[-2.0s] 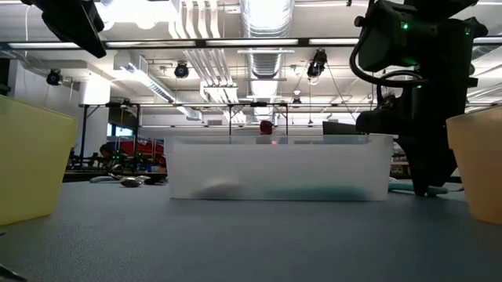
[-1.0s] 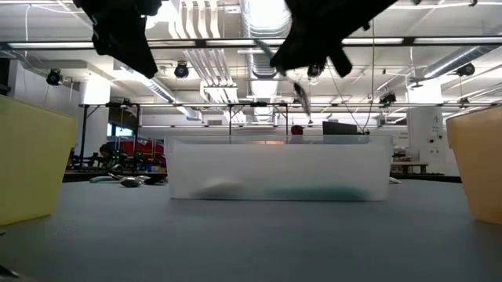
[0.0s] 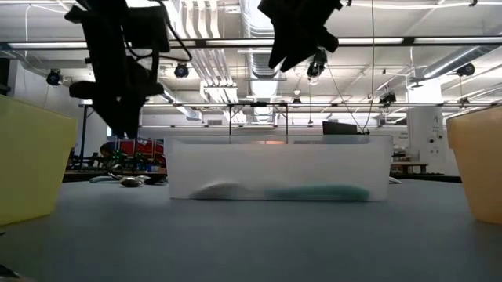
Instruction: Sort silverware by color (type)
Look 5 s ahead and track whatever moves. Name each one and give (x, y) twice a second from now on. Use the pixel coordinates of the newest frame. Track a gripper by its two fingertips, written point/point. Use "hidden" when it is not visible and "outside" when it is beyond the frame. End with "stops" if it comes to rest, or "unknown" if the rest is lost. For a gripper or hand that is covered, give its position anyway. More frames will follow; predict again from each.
black-handled spoon: (132, 182) (132, 182) (132, 182) (128, 180) (129, 154) (158, 72) hidden hidden hidden hidden hidden
robot's left gripper: (123, 137)/(132, 138) (123, 166)/(135, 168) (127, 177)/(139, 178) (123, 187)/(128, 188) (130, 173)/(130, 173) (180, 77)/(180, 77) outside outside outside outside outside
robot's right gripper: (273, 68)/(283, 71) (287, 67)/(295, 68) (297, 74)/(304, 73) (301, 75)/(308, 74) (316, 53)/(323, 54) (285, 38)/(292, 43) outside outside outside outside outside

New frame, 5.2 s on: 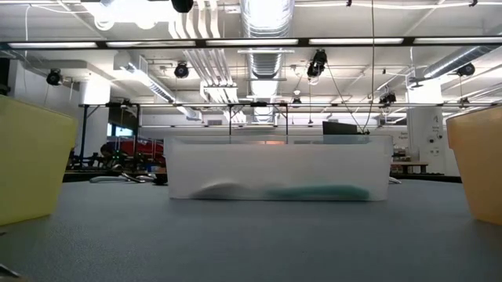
robot's left gripper: outside outside outside outside (177, 8)/(178, 4) (158, 102)/(162, 100) (150, 153)/(155, 153) (165, 152)/(169, 152) (153, 164)/(157, 164) (150, 170)/(154, 170) (143, 160)/(145, 160)
robot's right gripper: outside outside outside outside outside (365, 89)/(369, 94) (327, 102)/(331, 104) (317, 101)/(320, 104) (305, 97)/(310, 99) stops

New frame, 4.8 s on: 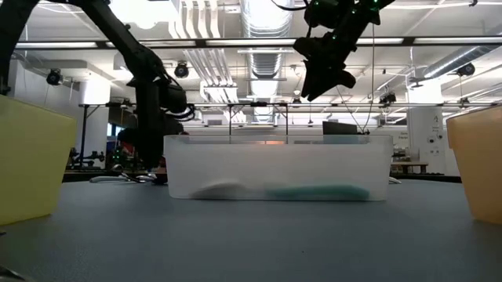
robot's left gripper: (151, 167)/(154, 166) (130, 164)/(132, 164) (121, 171)/(123, 171) (136, 171)/(137, 171) (159, 171)/(159, 171) (163, 173)/(163, 173) (157, 184)/(157, 184) (147, 187)/(147, 187) (147, 163)/(147, 163) (166, 165)/(170, 164) (154, 186)/(164, 185)

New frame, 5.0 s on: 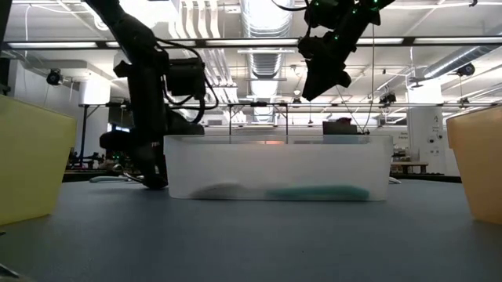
black-handled spoon: (157, 182) (148, 182) (150, 167) (191, 117) (224, 92) (247, 89) (268, 84) (286, 77) (303, 70) hidden hidden
robot's left gripper: (154, 186)/(164, 185) (149, 191)/(153, 191) (160, 179)/(160, 179) (209, 116)/(209, 116) (232, 84)/(232, 84) (259, 86)/(259, 86) (267, 82)/(267, 82) (269, 78)/(269, 78) (266, 76)/(269, 70) (251, 91)/(255, 86) (213, 93)/(215, 90)
robot's right gripper: (305, 97)/(308, 99) (307, 98)/(310, 100) (307, 98)/(311, 100) (282, 78)/(284, 84) (260, 60)/(262, 70) (263, 70)/(268, 84) (265, 77)/(271, 88) (268, 82)/(268, 83) (283, 68)/(283, 68) (392, 14)/(392, 14) outside

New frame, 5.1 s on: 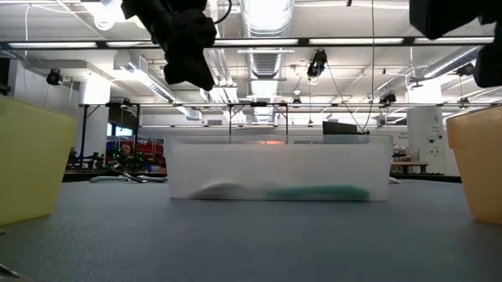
yellow plastic bin: (31, 160) (31, 160) (31, 160) (31, 160) (31, 160) (35, 159) (35, 159) (26, 160) (19, 161) stops
robot's left gripper: (210, 89)/(211, 85) (177, 88)/(178, 86) (190, 115)/(191, 114) (216, 125)/(217, 124) (226, 156)/(228, 155) (231, 162)/(235, 162) (246, 138)/(251, 137) (238, 173)/(241, 173) (228, 181)/(231, 181) (230, 165)/(230, 165) (211, 128)/(212, 127)
robot's right gripper: outside outside (401, 67)/(400, 82) (341, 110)/(341, 113) (328, 115)/(330, 117) (326, 115)/(329, 118) (326, 115)/(329, 118) (326, 116)/(330, 118) (326, 116)/(330, 118) (326, 116)/(330, 118) (338, 129)/(341, 130)

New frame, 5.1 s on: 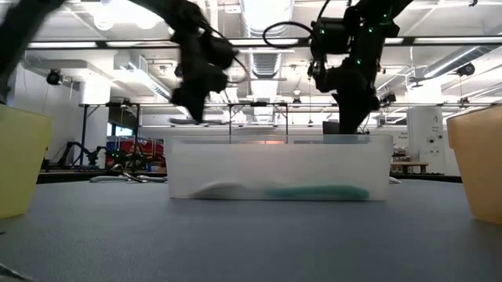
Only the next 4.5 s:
gray-handled utensil: (196, 122) (90, 84) hidden hidden hidden hidden hidden hidden hidden hidden
robot's left gripper: (198, 123)/(198, 122) (95, 88)/(96, 87) outside outside (40, 112)/(32, 105) (183, 129)/(187, 125) (200, 159)/(204, 158) (215, 165)/(218, 164) (217, 176)/(219, 177) (220, 170)/(222, 172)
robot's right gripper: (343, 134)/(346, 135) (325, 132)/(328, 134) (309, 125)/(313, 127) (308, 125)/(313, 127) (293, 106)/(298, 109) (286, 96)/(291, 100) (287, 98)/(292, 101) (289, 100)/(293, 104) (291, 103)/(296, 107) (291, 104)/(296, 107)

